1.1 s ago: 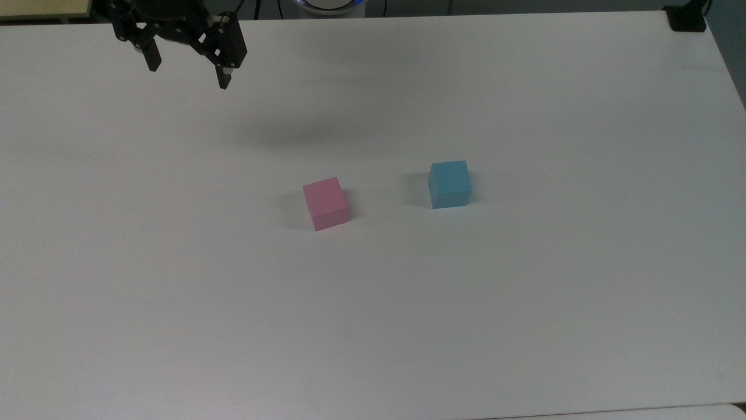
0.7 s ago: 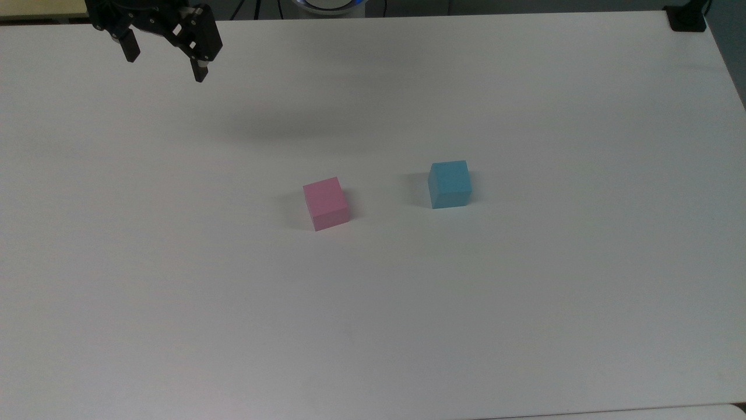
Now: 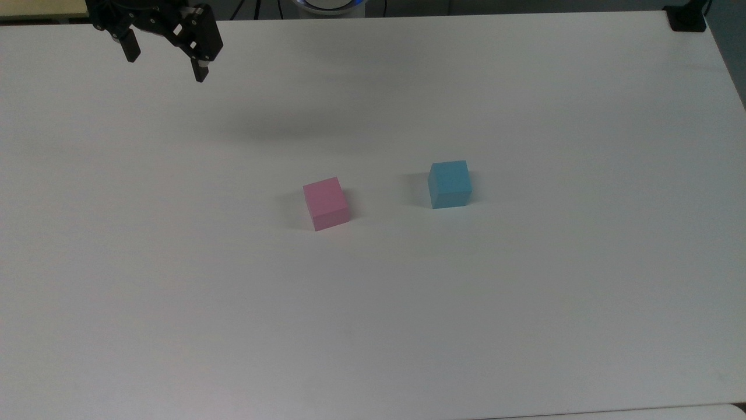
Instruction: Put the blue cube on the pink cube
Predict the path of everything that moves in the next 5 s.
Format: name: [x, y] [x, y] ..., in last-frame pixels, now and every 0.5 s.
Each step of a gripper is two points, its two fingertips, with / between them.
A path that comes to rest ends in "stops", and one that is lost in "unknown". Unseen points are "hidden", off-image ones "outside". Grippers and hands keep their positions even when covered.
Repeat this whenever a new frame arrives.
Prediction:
blue cube: [450, 184] [450, 184] [450, 184] [450, 184] [450, 184] [450, 184] [450, 184] [450, 184] [445, 185] [381, 158] [308, 162]
black two-finger gripper: [132, 61]/[200, 81] [138, 62]/[207, 81] [168, 70]/[237, 86] [223, 84]/[291, 94] [343, 122]/[405, 120] [404, 160]/[460, 160] [419, 177]/[473, 176] [423, 190]/[474, 188] [423, 189]/[467, 187] [358, 161]/[403, 160] [286, 165]/[330, 163]

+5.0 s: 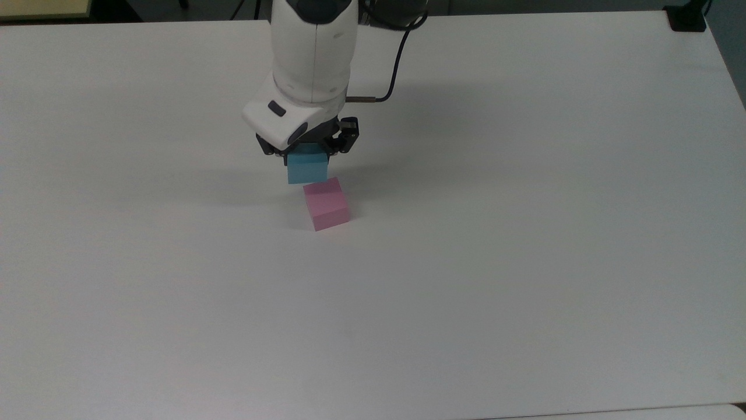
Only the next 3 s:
blue cube: [308, 161] [310, 177] [321, 184] [332, 191] stops
black two-finger gripper: [286, 165]/[330, 162] [289, 183]/[333, 179] [299, 190]/[343, 186] [310, 197]/[353, 193] [310, 202]/[354, 198] [304, 194]/[356, 188] [279, 138]/[343, 138]

